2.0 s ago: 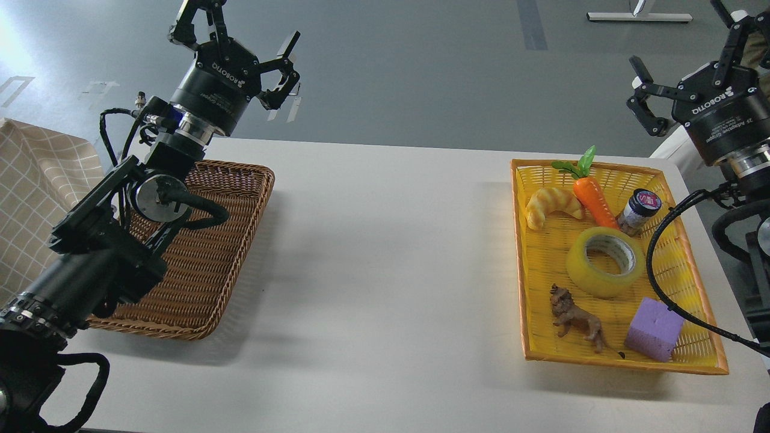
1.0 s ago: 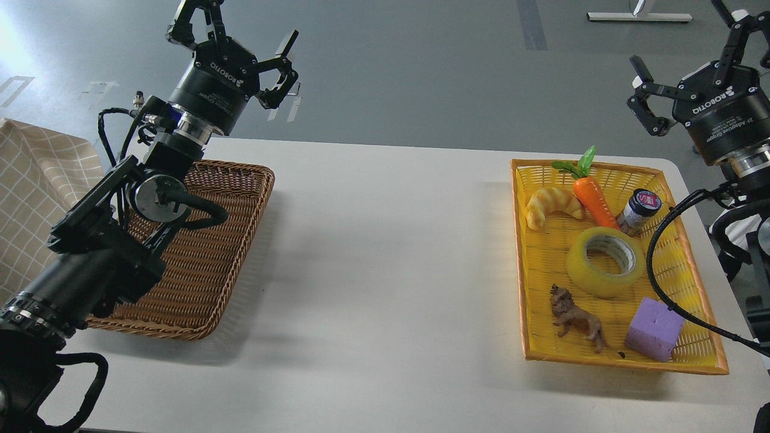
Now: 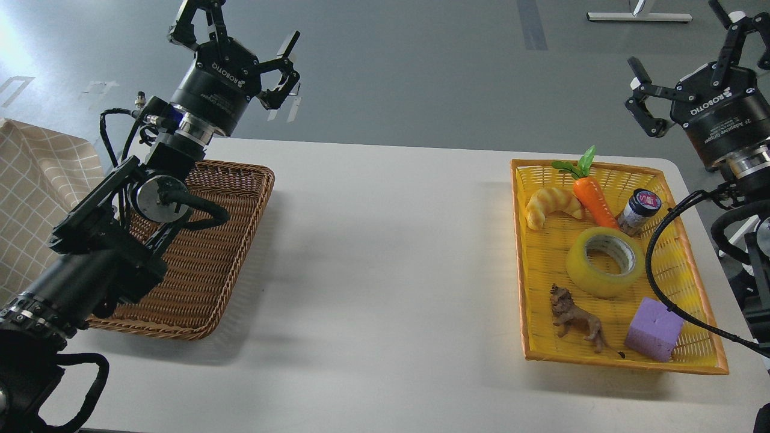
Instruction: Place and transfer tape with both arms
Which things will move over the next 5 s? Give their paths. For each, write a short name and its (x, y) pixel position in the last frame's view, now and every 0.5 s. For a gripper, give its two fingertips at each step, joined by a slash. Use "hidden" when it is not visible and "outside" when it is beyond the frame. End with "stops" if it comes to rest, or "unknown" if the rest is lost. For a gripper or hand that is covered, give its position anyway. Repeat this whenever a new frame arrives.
robot's right gripper: (714, 1)/(638, 54) (713, 1)/(637, 54) (702, 6)/(629, 59) (711, 2)/(638, 57) (655, 59)/(628, 116) (634, 104)/(663, 132) (614, 211)/(662, 209) (620, 248)/(668, 239) (613, 255)/(658, 248) (608, 257)/(641, 252) (618, 258)/(632, 256)

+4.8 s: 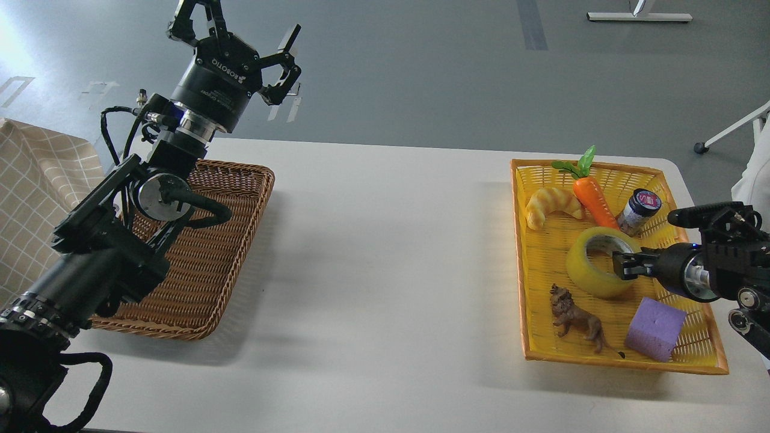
yellow tape roll: (605, 261) (606, 262) (608, 230) (533, 179) (459, 175) (410, 214) (396, 236) (393, 251) (392, 259) stops
robot's right gripper: (615, 257)/(634, 255) (627, 257)/(627, 257) (631, 222)/(631, 222) (587, 141)/(587, 141) (471, 163)/(471, 163) (423, 208)/(423, 208) (412, 227)/(412, 227) (410, 242)/(411, 241) (392, 253)/(425, 235) (392, 215)/(431, 195) (462, 91)/(502, 99)

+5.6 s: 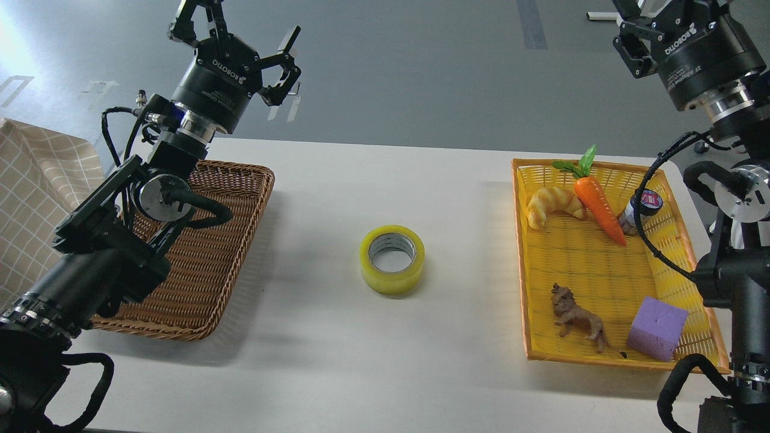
robot's left gripper: outside/(291, 25) outside/(295, 31) outside/(323, 41) (365, 40)/(354, 69) (404, 140)/(371, 126) (387, 188)/(354, 158) (399, 215)/(366, 184) (400, 232)/(367, 203) (392, 240)/(360, 215) (390, 248)/(363, 227) (384, 249)/(361, 232)
robot's right gripper: outside outside/(660, 38) (759, 43)/(670, 76) (754, 71)/(669, 101) (751, 84)/(668, 113) (752, 88)/(670, 117) stops

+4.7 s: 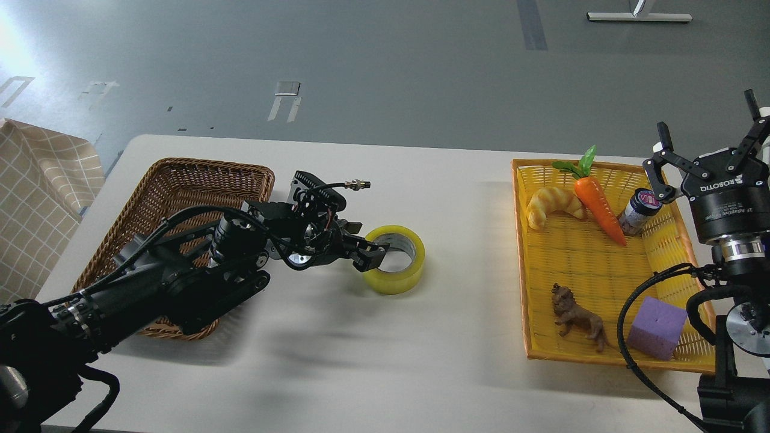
yellow tape roll: (392, 259) (392, 259) (401, 256) (357, 196) (287, 150) (236, 188) (186, 229) (178, 238) stops
robot's left gripper: (387, 248)/(362, 229) (380, 246)/(366, 236) (388, 239)/(388, 239) (368, 150)/(368, 150) (266, 129)/(266, 129) (197, 180)/(197, 180) (168, 211)/(168, 211) (167, 224)/(151, 216) (178, 211)/(139, 197) outside outside
robot's right gripper: (751, 92)/(669, 120) (751, 93)/(669, 121) (750, 95)/(669, 123) (757, 92)/(673, 121) (758, 91)/(673, 119) (758, 93)/(674, 120) (759, 94)/(674, 121) (758, 95)/(673, 122) (758, 98)/(674, 124) (761, 91)/(675, 118) (764, 60)/(675, 89)

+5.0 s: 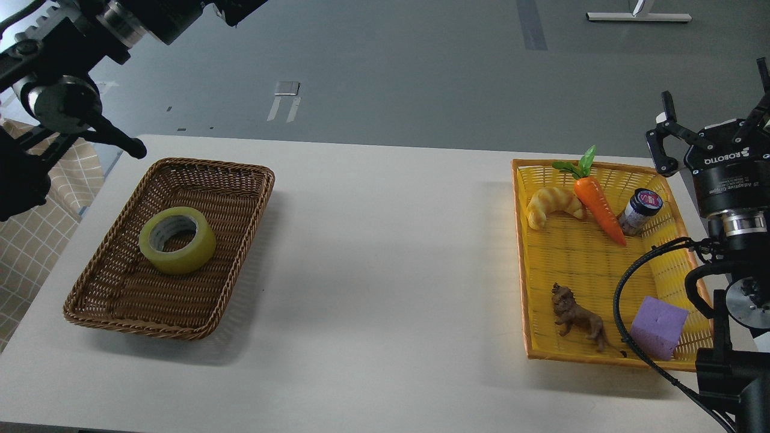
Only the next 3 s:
robot's left gripper: outside outside/(293, 7) outside/(314, 27) outside/(305, 24) (249, 16)/(310, 61) (260, 9)/(317, 55) (250, 3)/(309, 49)
robot's right gripper: (764, 59)/(675, 89) (745, 38)/(660, 69) (721, 38)/(641, 72) (721, 35)/(641, 69) (705, 52)/(629, 85) (669, 54)/(600, 90) (665, 55)/(596, 91)

